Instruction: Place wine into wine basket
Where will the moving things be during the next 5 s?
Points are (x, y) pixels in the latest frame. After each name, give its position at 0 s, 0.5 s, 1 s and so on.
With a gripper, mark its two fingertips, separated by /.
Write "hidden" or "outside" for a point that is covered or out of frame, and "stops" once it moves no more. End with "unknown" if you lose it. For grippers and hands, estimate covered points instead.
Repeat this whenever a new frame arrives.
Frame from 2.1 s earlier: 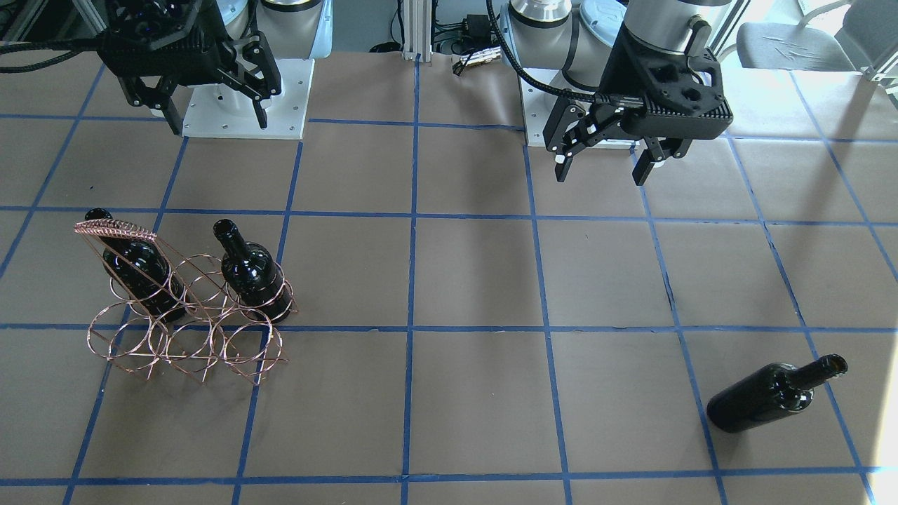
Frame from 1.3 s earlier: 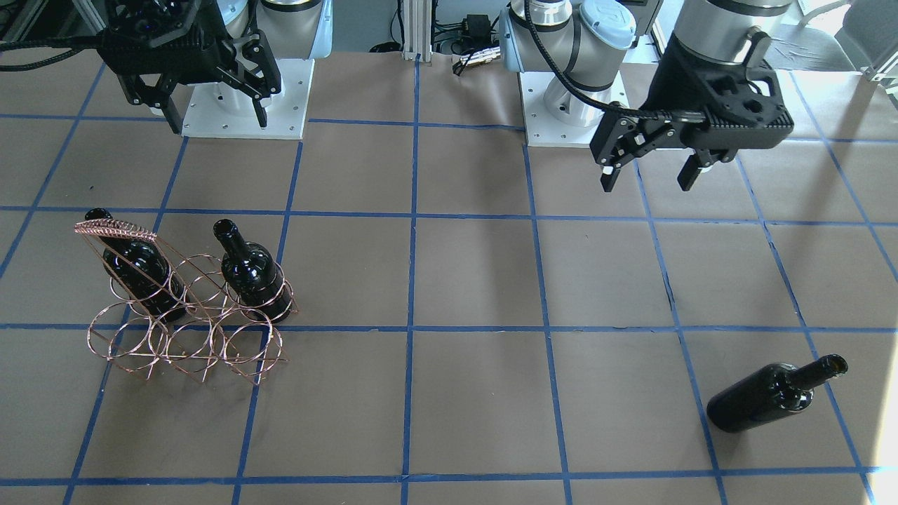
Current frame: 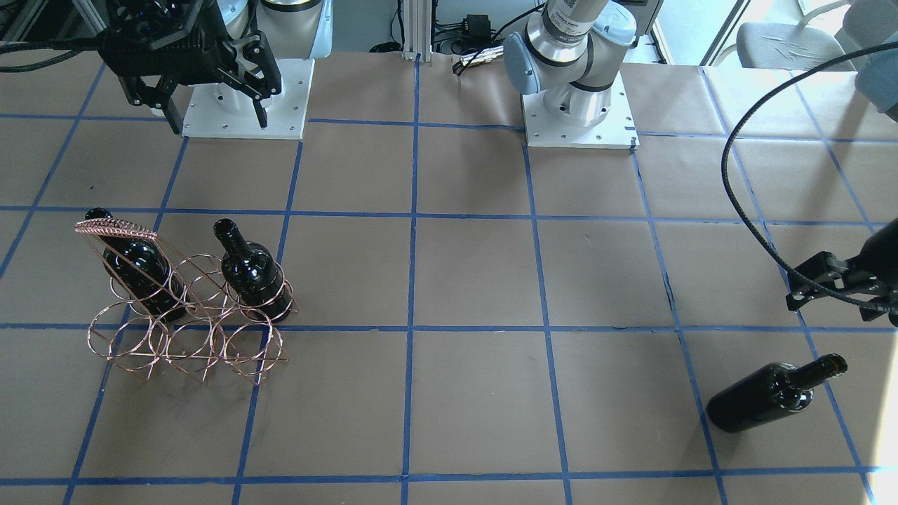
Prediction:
dark wine bottle: (770, 394) (770, 394) (770, 394) (770, 394) (739, 384) (705, 373) (624, 336) (516, 284) (422, 239) (428, 248) (434, 257)
robot's left gripper: (858, 313)/(790, 304) (860, 368)/(793, 356) (860, 384)/(793, 372) (847, 385)/(789, 374) (829, 383)/(805, 379) (776, 369)/(751, 364) (655, 303)/(632, 301) (503, 235)/(482, 236) (437, 207)/(416, 209) (447, 210)/(426, 212) (450, 221)/(430, 223)

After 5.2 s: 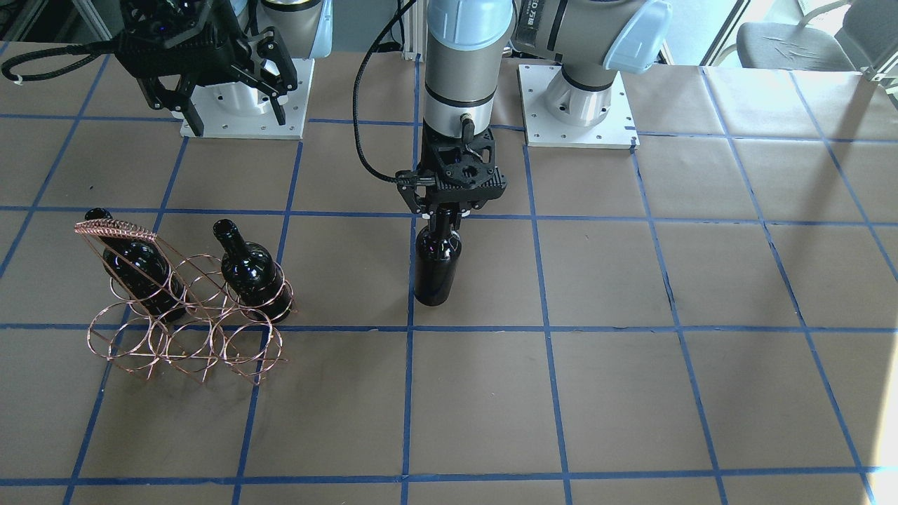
dark wine bottle: (436, 261) (436, 261) (435, 261) (435, 261) (435, 261) (435, 261) (435, 261) (435, 261) (435, 261) (438, 261) (426, 233)
robot's left gripper: (452, 227)/(431, 228) (453, 230)/(432, 232) (453, 230)/(432, 232) (472, 221)/(419, 226) (548, 220)/(483, 226) (605, 163)/(535, 160) (642, 168)/(571, 162) (650, 200)/(578, 195) stops
robot's right gripper: (279, 126)/(204, 136) (273, 127)/(197, 136) (262, 134)/(185, 140) (257, 142)/(179, 147) (277, 147)/(201, 146) (382, 183)/(312, 181) (457, 212)/(393, 208) (462, 229)/(403, 225) (456, 234)/(406, 232) (449, 236)/(428, 235) (439, 208)/(418, 208)

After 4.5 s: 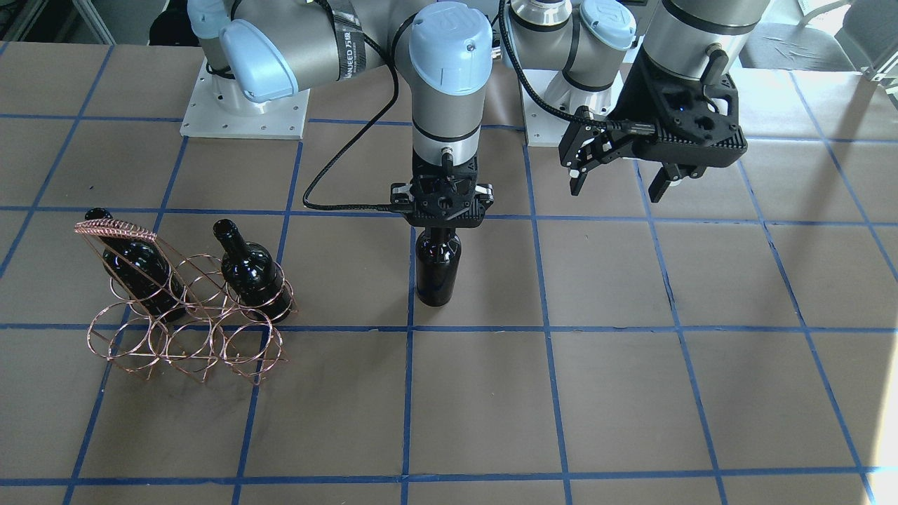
dark wine bottle: (438, 261) (425, 232) (352, 219) (269, 207) (187, 196) (175, 216) (181, 236) (180, 242) (180, 248) (183, 254) (187, 261)
robot's left gripper: (647, 198)/(575, 192) (649, 195)/(576, 189) (651, 192)/(578, 186) (653, 191)/(580, 185) (652, 191)/(580, 185) (653, 191)/(580, 185) (654, 190)/(581, 184) (655, 185)/(583, 179) stops
robot's right gripper: (449, 236)/(428, 235) (439, 207)/(417, 207) (351, 154)/(328, 154) (246, 131)/(221, 131) (169, 149)/(142, 149) (163, 188)/(136, 188) (162, 202)/(135, 202) (158, 210)/(131, 210) (161, 216)/(134, 216) (160, 228)/(133, 229) (164, 240)/(139, 240)

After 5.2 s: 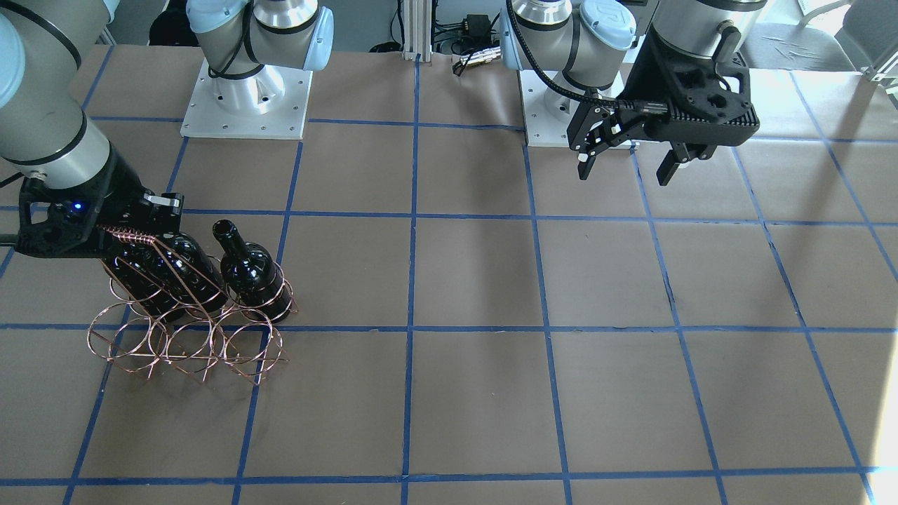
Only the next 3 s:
robot's right gripper: (168, 243)/(144, 243) (178, 250)/(154, 250) (185, 251)/(149, 250) (189, 232)/(117, 233) (224, 214)/(152, 216) (232, 201)/(158, 201) (232, 176)/(154, 176)

